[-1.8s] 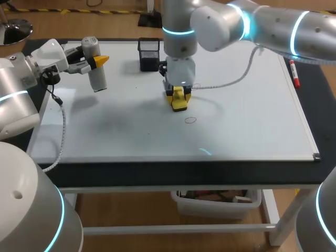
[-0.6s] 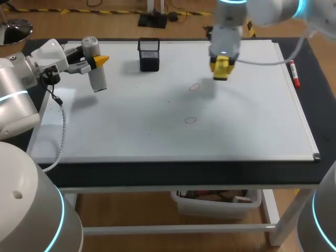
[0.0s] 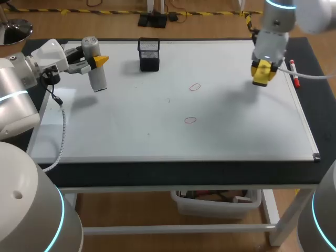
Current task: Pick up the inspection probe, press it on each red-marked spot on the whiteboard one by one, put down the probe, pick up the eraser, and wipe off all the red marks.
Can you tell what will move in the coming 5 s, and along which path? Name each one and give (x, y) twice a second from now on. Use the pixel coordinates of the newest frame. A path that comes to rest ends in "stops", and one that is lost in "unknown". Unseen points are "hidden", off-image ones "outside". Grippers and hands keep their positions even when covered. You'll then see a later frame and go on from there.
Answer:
gray cylindrical inspection probe: (94, 64) (105, 64) (117, 63) (148, 64) (171, 61) (190, 60) (194, 61) (195, 62) (195, 64) (195, 64) (191, 52)
yellow whiteboard eraser: (262, 72) (267, 73) (272, 74) stops
robot's left gripper: (98, 51) (98, 51) (121, 51) (153, 52) (177, 50) (195, 49) (202, 50) (201, 52) (201, 53) (202, 53) (198, 42)
robot's right gripper: (263, 76) (271, 76) stops

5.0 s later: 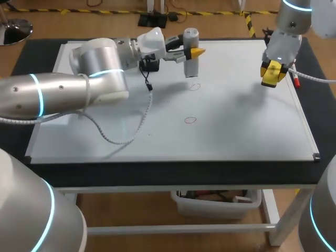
gray cylindrical inspection probe: (191, 52) (166, 54) (133, 64) (99, 73) (94, 70) (91, 68) stops
yellow whiteboard eraser: (272, 74) (272, 74) (272, 74) (272, 74) (272, 74) (253, 71) (214, 73) (192, 80) (190, 82) (193, 82) (195, 82)
robot's left gripper: (198, 42) (172, 43) (138, 51) (103, 59) (95, 55) stops
robot's right gripper: (272, 77) (271, 77) (271, 77) (271, 77) (271, 77) (254, 73) (214, 74) (190, 83) (186, 84) (189, 86) (195, 85)

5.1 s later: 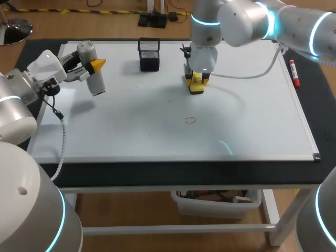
gray cylindrical inspection probe: (91, 68) (91, 68) (91, 68) (91, 68) (91, 68) (91, 68) (91, 68) (91, 68) (91, 68) (96, 69) (107, 72)
yellow whiteboard eraser: (196, 82) (204, 80) (205, 80) (197, 83) (188, 85) (191, 84) (200, 82) (214, 75) (229, 69) (240, 66) (241, 67)
robot's left gripper: (94, 54) (94, 54) (94, 54) (94, 54) (94, 54) (94, 54) (94, 54) (94, 54) (94, 54) (94, 54) (103, 56)
robot's right gripper: (197, 84) (208, 82) (202, 77) (187, 82) (186, 88) (190, 88) (201, 85) (214, 82) (232, 71) (242, 69) (242, 70)

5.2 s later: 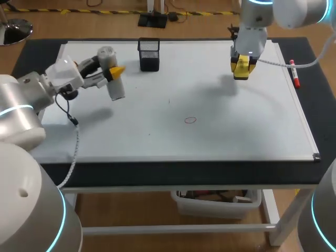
gray cylindrical inspection probe: (111, 73) (143, 84) (168, 90) (181, 93) (187, 95) (188, 95) (188, 94) (172, 81) (140, 71) (108, 65) (99, 65)
robot's left gripper: (116, 60) (150, 72) (177, 79) (191, 82) (196, 84) (196, 85) (196, 85) (184, 71) (146, 59) (114, 52) (103, 52)

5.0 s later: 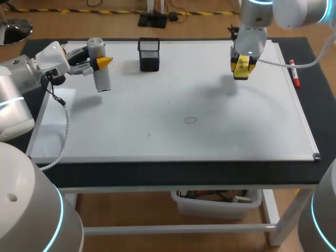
yellow whiteboard eraser: (242, 67) (224, 80) (198, 100) (191, 109) (184, 117) (186, 118) (196, 116) (202, 109) (206, 103) (207, 96) (204, 83)
robot's right gripper: (242, 70) (226, 83) (202, 103) (192, 118) (187, 122) (189, 122) (198, 119) (206, 116) (209, 104) (210, 104) (207, 84)

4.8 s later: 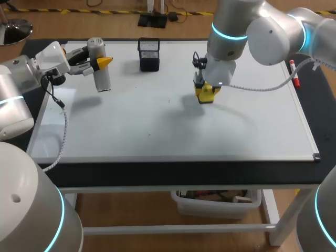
gray cylindrical inspection probe: (99, 65) (99, 65) (99, 65) (99, 65) (99, 65) (99, 65) (99, 65) (99, 65) (99, 65) (99, 65) (102, 55)
yellow whiteboard eraser: (205, 90) (203, 73) (200, 63) (198, 60) (198, 60) stops
robot's right gripper: (206, 93) (204, 75) (201, 65) (200, 61) (199, 62) (198, 62) (199, 61) (208, 51) (218, 35) (226, 24) (228, 23)

